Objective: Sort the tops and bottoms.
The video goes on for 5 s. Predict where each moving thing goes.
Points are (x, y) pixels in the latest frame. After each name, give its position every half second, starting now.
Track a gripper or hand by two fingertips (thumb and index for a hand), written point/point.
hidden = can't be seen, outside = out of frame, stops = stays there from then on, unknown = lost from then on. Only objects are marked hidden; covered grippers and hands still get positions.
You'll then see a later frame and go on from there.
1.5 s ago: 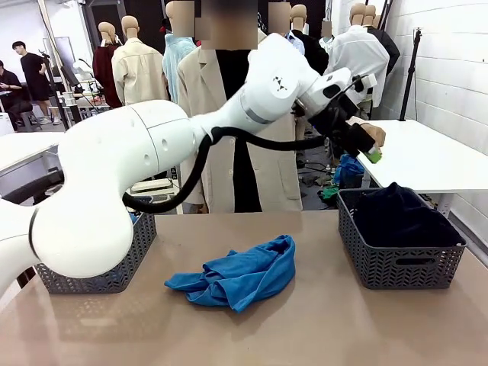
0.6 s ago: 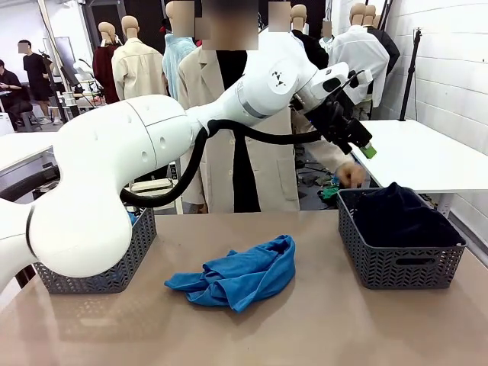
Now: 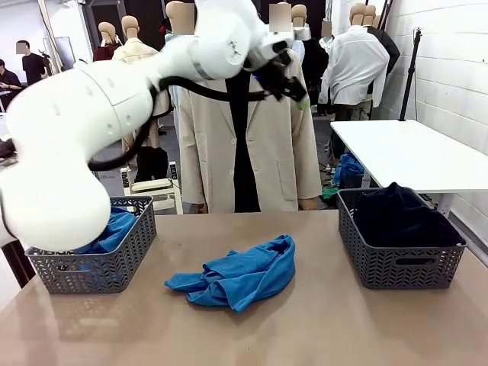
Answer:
robot's left gripper: (311, 108)/(290, 100) (245, 133)/(221, 126) (232, 148)/(207, 142) (215, 144)/(190, 137) (110, 167)/(77, 165) (73, 175)/(38, 180) (72, 179)/(37, 184) stops
robot's right gripper: outside outside outside outside outside outside outside (410, 132)/(387, 151) (380, 178)/(370, 201) (380, 171)/(369, 194) (309, 169)/(306, 190)

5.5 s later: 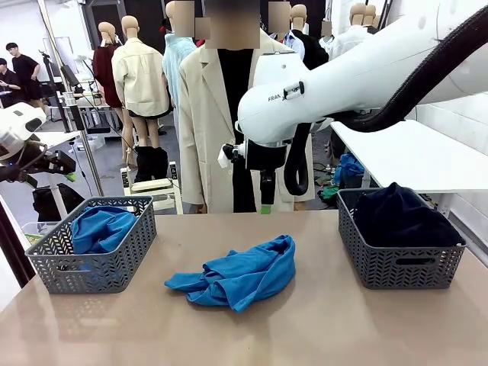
blue garment: (239, 274) (239, 274) (239, 274) (239, 274) (239, 275) (239, 277) (239, 277) (239, 276) (239, 275) (240, 268) (245, 236)
robot's left gripper: (73, 179)/(38, 184) (73, 179)/(38, 184) (73, 179)/(38, 184) (73, 179)/(38, 184) (73, 179)/(38, 184) (73, 179)/(38, 184) (73, 179)/(38, 184) (20, 162)/outside outside outside outside
robot's right gripper: (264, 193)/(264, 213) (263, 190)/(262, 210) (251, 227)/(251, 247) (247, 238)/(246, 255) (250, 250)/(251, 265) (247, 256)/(248, 269) (247, 261)/(248, 267) (247, 262)/(248, 265) (248, 260)/(249, 263) (243, 242)/(243, 245) (229, 175)/(228, 179)

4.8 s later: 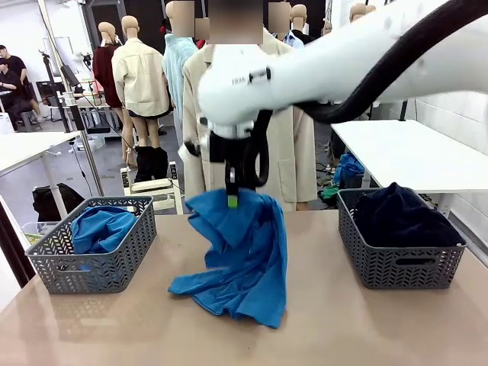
blue garment: (242, 259) (251, 202) (238, 169) (224, 136) (228, 140) (228, 141) (227, 141) (224, 139) (179, 117) (148, 98) (147, 89)
hand on the left: (208, 214)/(204, 221) (207, 213)/(202, 220) (201, 213)/(194, 219) (194, 212)/(186, 217) (130, 170)/(113, 170) (114, 163)/(95, 166) (115, 164)/(96, 168) (118, 162)/(100, 167) (120, 161)/(104, 166) (120, 159)/(107, 163) (122, 156)/(109, 159)
hand on the right: (298, 213)/(302, 220) (297, 213)/(301, 220) (296, 213)/(300, 220) (294, 213)/(298, 220) (291, 212)/(294, 218) (284, 206)/(288, 214) (282, 206)/(286, 214) (286, 209)/(290, 216) (290, 211)/(294, 218) stops
robot's right gripper: (232, 203)/(232, 207) (222, 129)/(218, 134) (206, 64)/(201, 70) (198, 41)/(192, 47) (200, 46)/(194, 52) (199, 44)/(193, 51) (199, 45)/(193, 51) (199, 45)/(193, 51) outside outside outside

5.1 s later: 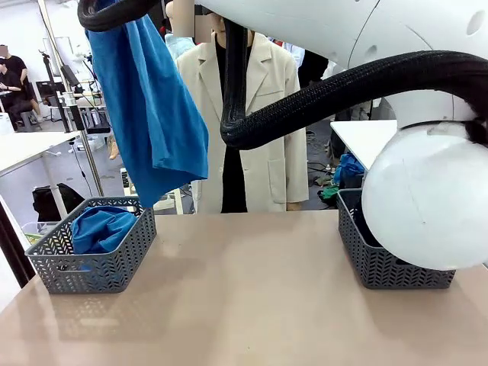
blue garment: (146, 88) (128, 85) (127, 100) (95, 125) (109, 150) (118, 181) (115, 176) (114, 169) (129, 174) (150, 204) (140, 213)
robot's right gripper: outside outside outside (79, 22)/(71, 18) (85, 89)/(78, 85) (93, 120)/(87, 116) (91, 112)/(84, 109) (87, 105)/(81, 100) (119, 91)/(116, 84) (143, 137)/(141, 131) (95, 134)/(93, 127)

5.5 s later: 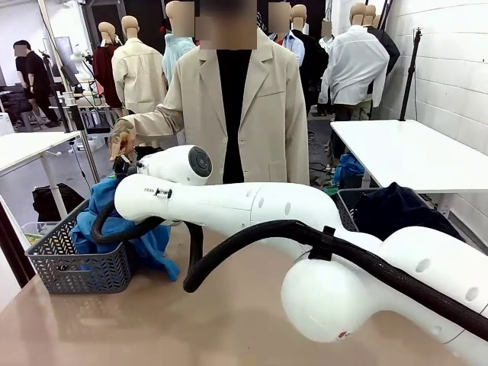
blue garment: (130, 222) (125, 220) (128, 232) (128, 238) stops
hand on the left: (126, 154)/(111, 160) (127, 153)/(111, 159) (125, 156)/(111, 159) (126, 155)/(111, 160) (126, 156)/(111, 161) (126, 156)/(112, 162) (126, 155)/(114, 160) (145, 171)/(135, 178) (164, 187)/(157, 196) (183, 204)/(178, 213) (200, 213)/(194, 219)
robot's right gripper: (114, 183)/(111, 177) (108, 174)/(105, 168) (117, 209)/(112, 204) (108, 225)/(101, 222) (111, 225)/(98, 219) (128, 209)/(97, 200) (171, 194)/(135, 195) (170, 195)/(134, 196) (170, 195)/(134, 196) (173, 189)/(136, 191) (209, 144)/(173, 159)

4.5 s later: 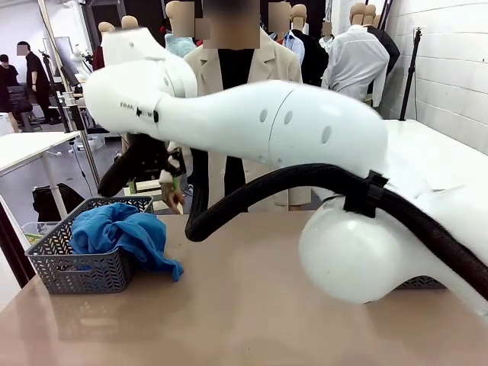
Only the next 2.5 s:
hand on the left: (183, 204)/(178, 213) (200, 213)/(194, 219) stops
robot's left gripper: outside outside (29, 152)/outside (27, 150)/outside (89, 154)/(61, 136) (134, 159)/(112, 138)
robot's right gripper: (173, 189)/(136, 191) (209, 144)/(173, 159) (211, 152)/(172, 163) (226, 148)/(188, 161) (330, 131)/(288, 145) (360, 193)/(318, 197)

